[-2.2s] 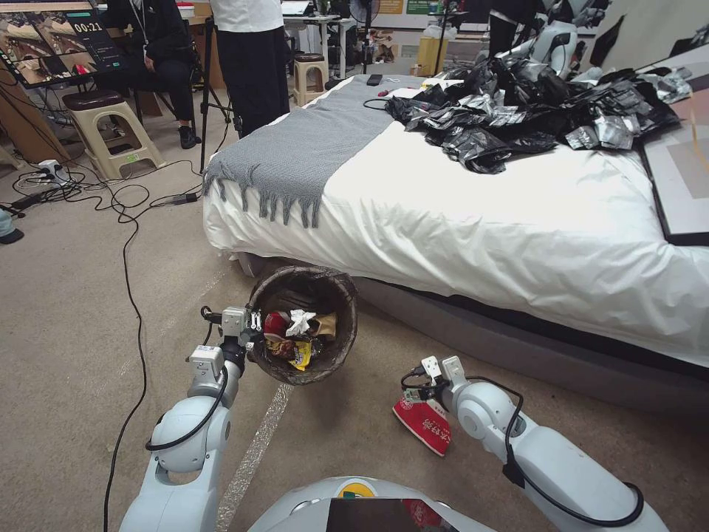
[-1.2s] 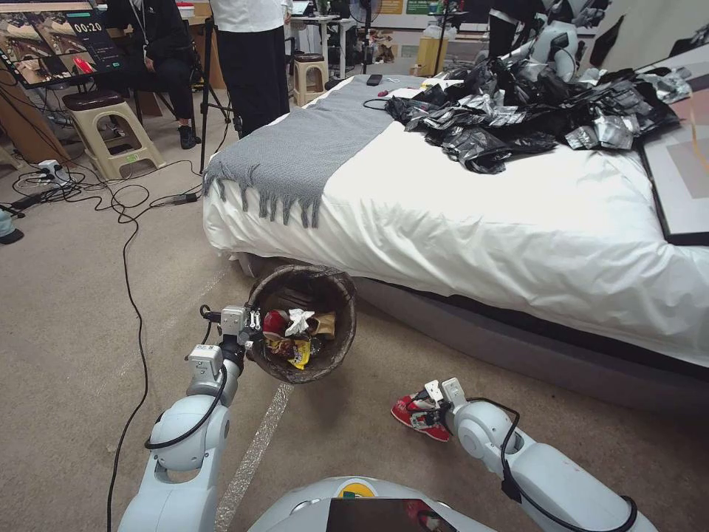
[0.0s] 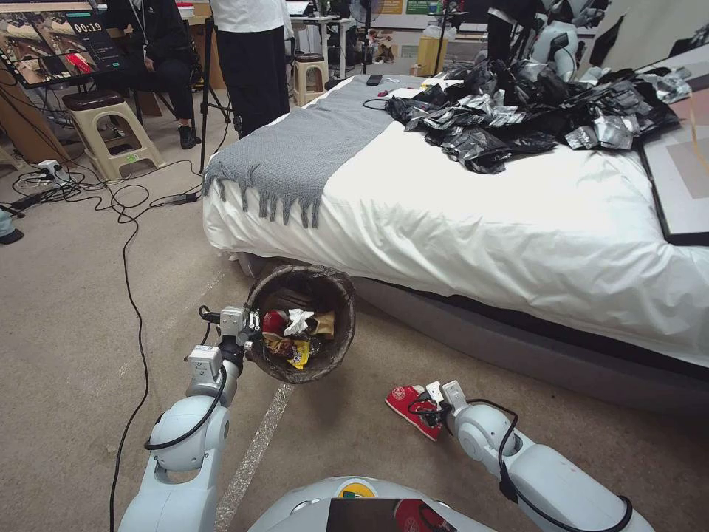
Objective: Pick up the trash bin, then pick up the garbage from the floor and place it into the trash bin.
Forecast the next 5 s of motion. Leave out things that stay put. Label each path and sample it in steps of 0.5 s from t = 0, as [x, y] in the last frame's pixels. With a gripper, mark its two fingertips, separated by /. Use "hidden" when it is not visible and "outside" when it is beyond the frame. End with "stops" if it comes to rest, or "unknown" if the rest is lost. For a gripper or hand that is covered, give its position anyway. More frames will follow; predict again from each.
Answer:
red and white paper carton: [417, 411] [414, 407] [414, 384] [408, 279] [366, 260] [345, 280] [325, 299] [305, 318] [308, 325] [301, 351] [301, 350]
robot's right gripper: [434, 404]/[420, 411] [429, 406]/[426, 407] [423, 388]/[421, 390] [428, 277]/[425, 279] [391, 258]/[388, 261] [329, 303]/[326, 307] [313, 318]/[310, 321] [322, 310]/[320, 312] [328, 299]/[316, 310] [325, 288]/[295, 316] [369, 188]/[326, 212]

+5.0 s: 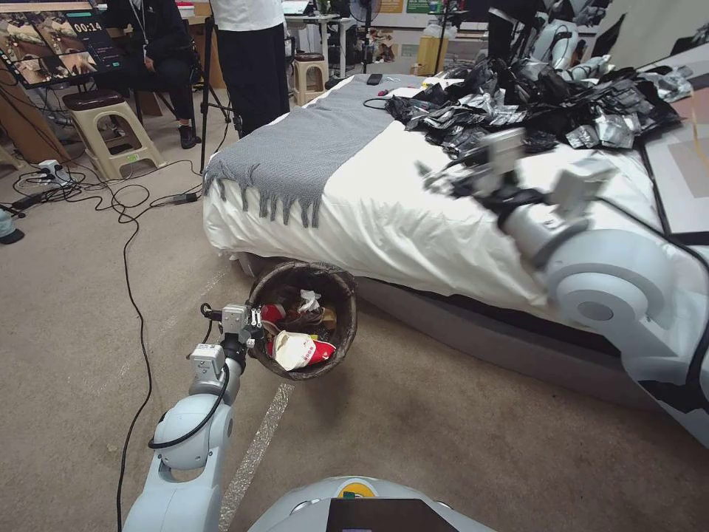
trash bin with black liner: [301, 320] [299, 320] [298, 319] [297, 318] [295, 318] [295, 318] [295, 317] [295, 318] [296, 325] [297, 336] [306, 349]
red and white paper carton: [301, 350] [301, 351] [299, 350] [297, 349] [295, 348] [295, 348] [295, 348] [295, 348] [296, 355] [297, 366] [304, 381]
robot's left gripper: [260, 293]/[261, 293] [257, 292]/[258, 292] [256, 292]/[257, 292] [252, 291]/[253, 291] [250, 290]/[251, 290] [250, 291]/[251, 291] [249, 291]/[250, 291] [250, 291]/[251, 291] [250, 292]/[252, 292] [255, 307]/[256, 307] [266, 318]/[267, 318]
robot's right gripper: [369, 188]/[326, 212] [654, 220]/[573, 219] [619, 286]/[551, 274] [574, 281]/[515, 273] [555, 283]/[499, 276] [547, 283]/[493, 277] [541, 285]/[488, 279] [537, 286]/[484, 280] stops

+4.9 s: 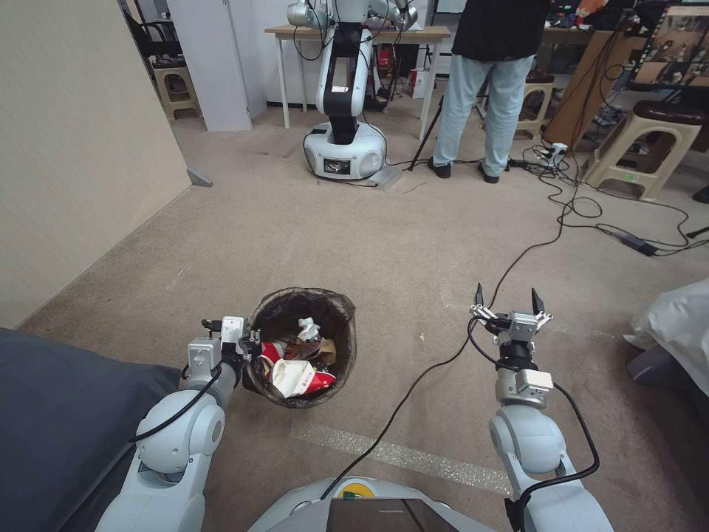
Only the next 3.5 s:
trash bin with black liner: [301, 347] [325, 359] [329, 359] [325, 355] stops
red and white paper carton: [300, 379] [321, 389] [326, 386] [322, 370] stops
robot's left gripper: [263, 319]/[264, 319] [283, 322]/[284, 322] [296, 334]/[297, 334] [291, 340]/[295, 340] [269, 323]/[295, 322] [211, 288]/[261, 290] [192, 299]/[245, 296] [194, 299]/[247, 296]
robot's right gripper: [534, 289]/[482, 283] [533, 289]/[481, 284] [527, 290]/[476, 285] [520, 290]/[470, 286] [520, 291]/[470, 286] [522, 294]/[471, 289] [515, 309]/[464, 304] [515, 309]/[464, 303]

